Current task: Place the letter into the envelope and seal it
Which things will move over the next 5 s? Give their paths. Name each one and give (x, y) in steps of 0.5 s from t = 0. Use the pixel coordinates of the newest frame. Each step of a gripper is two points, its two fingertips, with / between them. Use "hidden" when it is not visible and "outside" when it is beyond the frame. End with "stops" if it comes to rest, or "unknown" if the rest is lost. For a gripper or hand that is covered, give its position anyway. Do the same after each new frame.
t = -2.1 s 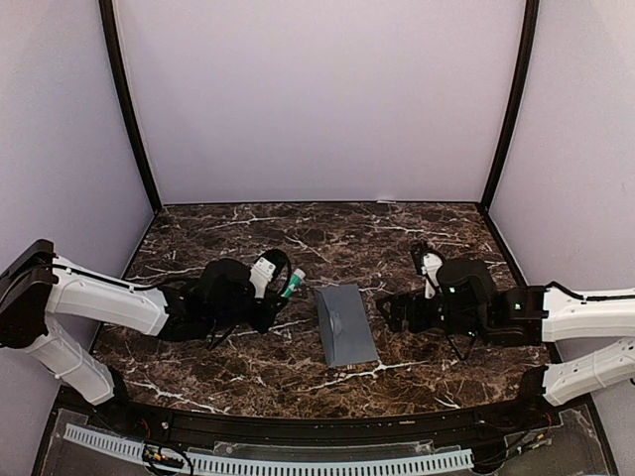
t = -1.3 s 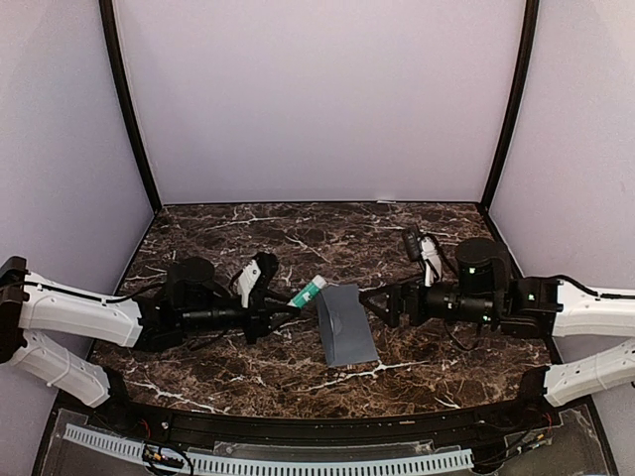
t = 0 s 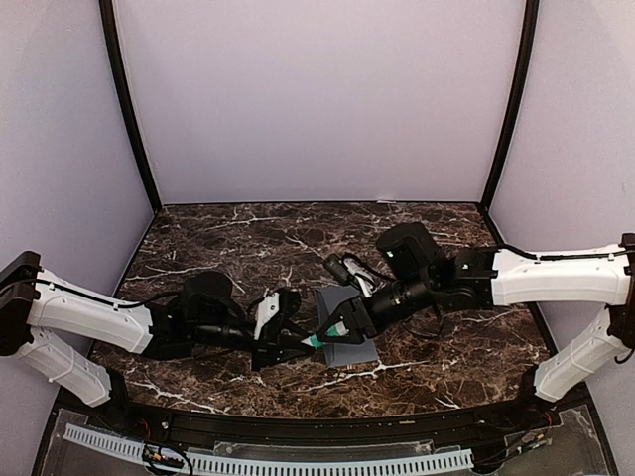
green and white glue stick: (326, 335) (327, 337) (334, 332) (344, 324) (362, 314) (370, 309) (376, 312) (375, 315) (377, 314) (376, 315) (369, 318)
small white glue cap: (308, 342) (309, 344) (314, 339) (317, 336) (309, 336) (282, 324) hidden hidden hidden hidden hidden
left gripper: (316, 350)/(310, 336) (317, 352)/(312, 337) (323, 347)/(318, 332) (325, 344)/(321, 329) (317, 343)/(312, 330) (289, 329)/(283, 321) (252, 339)/(253, 323) (247, 342)/(250, 326) (247, 339)/(250, 325) (255, 332)/(262, 316) (283, 316)/(289, 308)
right gripper: (319, 338)/(327, 321) (321, 343)/(326, 330) (328, 337)/(334, 325) (337, 329)/(344, 318) (354, 318)/(362, 307) (363, 312)/(371, 302) (369, 316)/(377, 306) (368, 318)/(376, 308) (371, 317)/(378, 307) (370, 318)/(377, 308) (363, 320)/(371, 310)

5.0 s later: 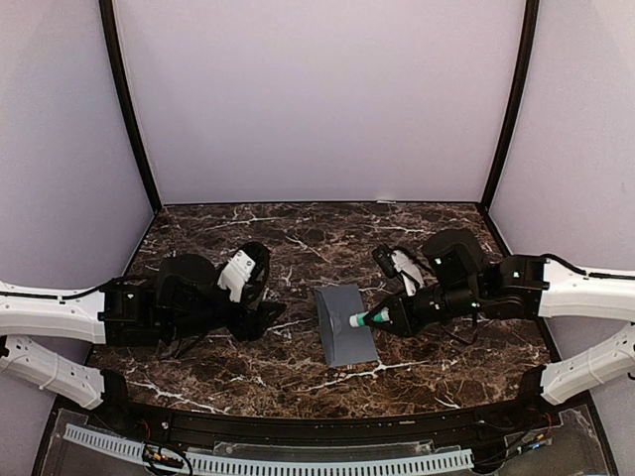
green and white glue stick: (370, 317) (363, 325) (359, 327) (358, 321) (357, 320) (358, 322) (361, 321) (361, 310) (358, 297) (356, 284) (356, 284)
left gripper: (282, 312)/(285, 304) (326, 335)/(324, 319) (355, 342)/(346, 322) (354, 334)/(348, 317) (356, 332)/(350, 317) (360, 333)/(354, 317) (367, 328)/(362, 314) (369, 318)/(362, 304) (368, 306)/(360, 293) (367, 295)/(358, 281) (367, 295)/(358, 281)
right gripper: (364, 320)/(372, 310) (356, 327)/(365, 314) (353, 329)/(363, 313) (357, 321)/(366, 306) (357, 321)/(366, 307) (361, 325)/(369, 309) (363, 326)/(371, 309) (365, 310)/(374, 292) (365, 288)/(379, 270) (366, 266)/(383, 248) (354, 264)/(371, 247)

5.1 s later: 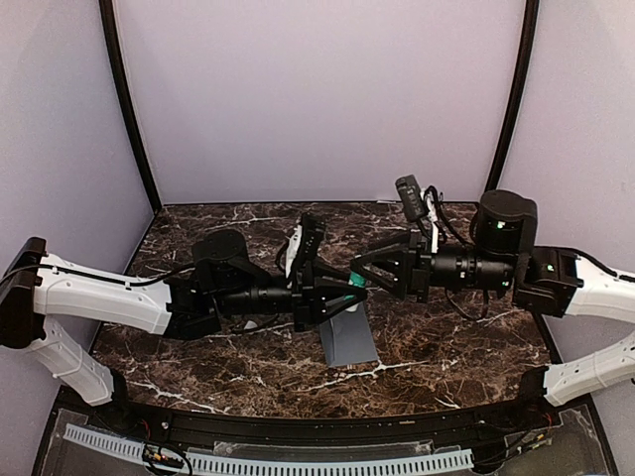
green and white glue stick: (356, 285) (357, 287) (356, 301) (353, 323) (352, 267) (343, 249) (346, 263) (359, 299) (362, 306) (362, 309) (361, 300)
left gripper: (367, 295)/(358, 282) (367, 298)/(358, 284) (365, 314)/(356, 298) (360, 339)/(353, 318) (361, 281)/(351, 268) (349, 269)/(338, 259) (357, 273)/(344, 262) (366, 314)/(356, 295) (369, 321)/(360, 300) (369, 323)/(360, 303) (369, 315)/(358, 295)
right gripper: (350, 264)/(367, 247) (349, 265)/(358, 254) (350, 282)/(351, 270) (352, 310)/(346, 292) (345, 249)/(352, 241) (348, 237)/(353, 227) (368, 243)/(389, 223) (383, 292)/(384, 250) (367, 291)/(372, 260) (358, 289)/(365, 268) (357, 281)/(365, 263)

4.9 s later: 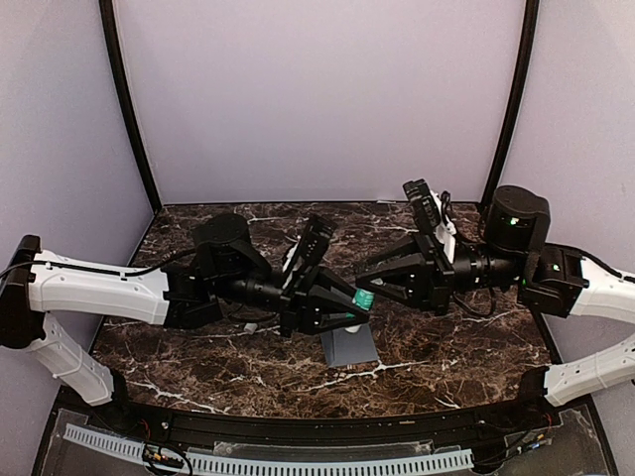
green and white glue stick: (362, 302) (357, 285) (351, 267) (350, 261) (352, 265) (362, 300) (366, 311) (370, 312) stops
left gripper: (369, 317)/(359, 297) (364, 298)/(353, 283) (359, 278)/(347, 269) (358, 272)/(345, 264) (359, 274)/(346, 266) (369, 311)/(358, 297) (371, 323)/(362, 307) (370, 328)/(361, 306) (366, 335)/(358, 303) (370, 329)/(363, 304) (374, 324)/(366, 310)
right gripper: (357, 283)/(365, 265) (356, 270)/(362, 254) (354, 257)/(358, 243) (354, 248)/(359, 236) (363, 241)/(378, 229) (365, 298)/(381, 279) (365, 312)/(377, 296) (367, 314)/(377, 299) (371, 313)/(380, 299) (372, 312)/(381, 298) (367, 313)/(381, 295)

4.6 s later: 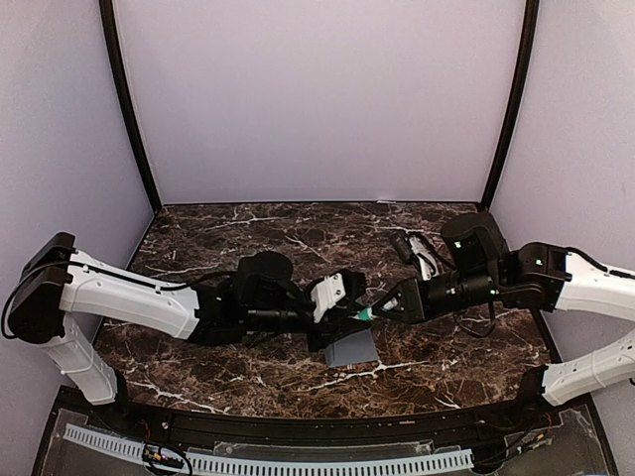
green and white glue stick: (374, 311) (375, 313) (374, 319) (372, 322) (371, 324) (380, 314) (393, 306) (397, 308) (395, 312) (373, 324) (356, 328)
left gripper: (371, 323)/(364, 308) (375, 324)/(367, 310) (375, 330)/(367, 316) (373, 332)/(366, 318) (373, 336)/(364, 315) (351, 335)/(341, 318) (331, 343)/(327, 327) (326, 355)/(330, 334) (325, 357)/(329, 340) stops
right gripper: (372, 312)/(381, 298) (365, 313)/(381, 294) (366, 321)/(380, 300) (364, 325)/(375, 308) (363, 327)/(372, 313) (371, 318)/(379, 305) (382, 310)/(390, 298) (386, 312)/(394, 301) (384, 316)/(391, 304) (364, 329)/(370, 317) (349, 336)/(351, 324)

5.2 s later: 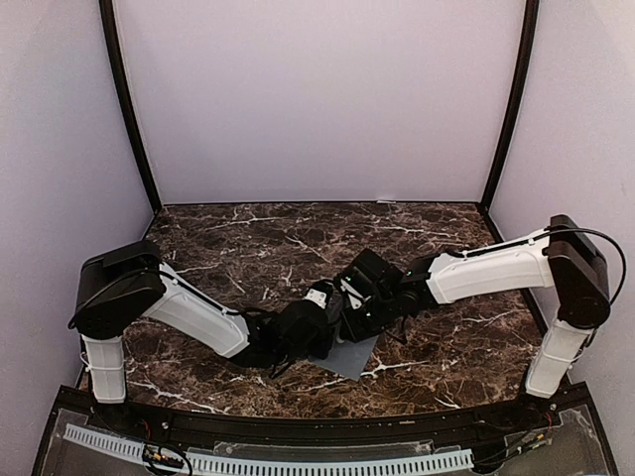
green and white glue stick: (350, 328) (350, 322) (352, 312) (355, 308) (353, 311) (351, 321) (353, 315) (356, 301) (363, 283) (356, 308) (352, 318)
right gripper: (344, 337)/(344, 326) (345, 331)/(344, 320) (348, 322)/(345, 312) (352, 319)/(348, 310) (349, 323)/(346, 313) (347, 334)/(344, 324) (349, 328)/(346, 318) (353, 313)/(348, 304) (360, 295)/(356, 286) (352, 322)/(348, 312) (348, 332)/(344, 322)

